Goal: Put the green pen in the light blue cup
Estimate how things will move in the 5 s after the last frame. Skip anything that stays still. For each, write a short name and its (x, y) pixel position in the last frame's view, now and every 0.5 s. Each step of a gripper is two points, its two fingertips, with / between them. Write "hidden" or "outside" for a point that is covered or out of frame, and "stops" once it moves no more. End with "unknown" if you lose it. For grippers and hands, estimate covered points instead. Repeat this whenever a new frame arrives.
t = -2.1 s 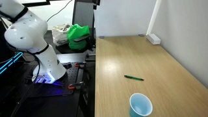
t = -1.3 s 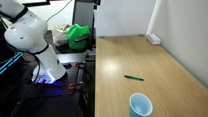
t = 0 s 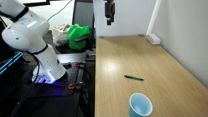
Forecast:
gripper: (110, 25)/(112, 22) (116, 35)/(118, 30) (117, 41)/(120, 35) (117, 43)/(121, 37) (122, 54)/(125, 46) (122, 64)/(125, 56) (127, 73)/(129, 64) (135, 78)/(136, 68) (137, 80)/(139, 70) (139, 81)/(140, 72) (139, 82)/(140, 73)

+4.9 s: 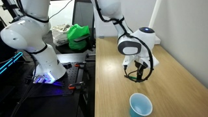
green pen: (134, 78) (134, 78) (134, 78) (134, 78) (134, 78) (134, 77) (135, 76) (137, 74) (139, 74) (142, 73) (147, 73)
gripper: (139, 82)/(140, 72) (139, 82)/(140, 73) (138, 82)/(139, 74) (139, 82)/(140, 76) (140, 80)/(140, 77) (139, 79)/(140, 78) (140, 78)/(140, 77) (143, 76)/(143, 75) (145, 74)/(146, 74) (147, 74)/(148, 74) (153, 74)/(154, 74)

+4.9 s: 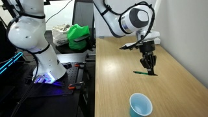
green pen: (146, 73) (150, 72) (150, 71) (149, 71) (147, 70) (144, 69) (139, 71) (136, 73) (133, 77) (131, 82) (135, 90)
gripper: (151, 75)/(152, 74) (155, 72)/(156, 72) (155, 71)/(157, 71) (155, 72)/(156, 71) (153, 70)/(155, 70) (146, 68)/(148, 68) (140, 69)/(142, 68) (137, 70)/(140, 70) (133, 73)/(136, 73) (130, 80)/(134, 81) (134, 88)/(138, 89)

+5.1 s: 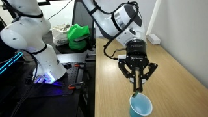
green pen: (136, 93) (136, 94) (137, 97) (143, 99) (149, 99) (149, 98) (146, 100) (146, 103) (147, 105) (147, 106) (145, 107)
gripper: (136, 91)/(140, 91) (137, 92)/(140, 93) (135, 95)/(139, 95) (144, 97)/(147, 97) (152, 96)/(156, 96) (150, 96)/(153, 96) (147, 99)/(150, 99) (148, 103)/(150, 103) (149, 106)/(152, 106) (150, 106)/(152, 106) (149, 105)/(153, 105)

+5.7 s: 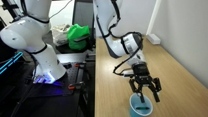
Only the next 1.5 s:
green pen: (143, 108) (139, 110) (139, 111) (140, 111)
gripper: (144, 102)/(157, 102) (144, 101)/(158, 100) (143, 91)/(161, 90) (142, 81)/(163, 80)

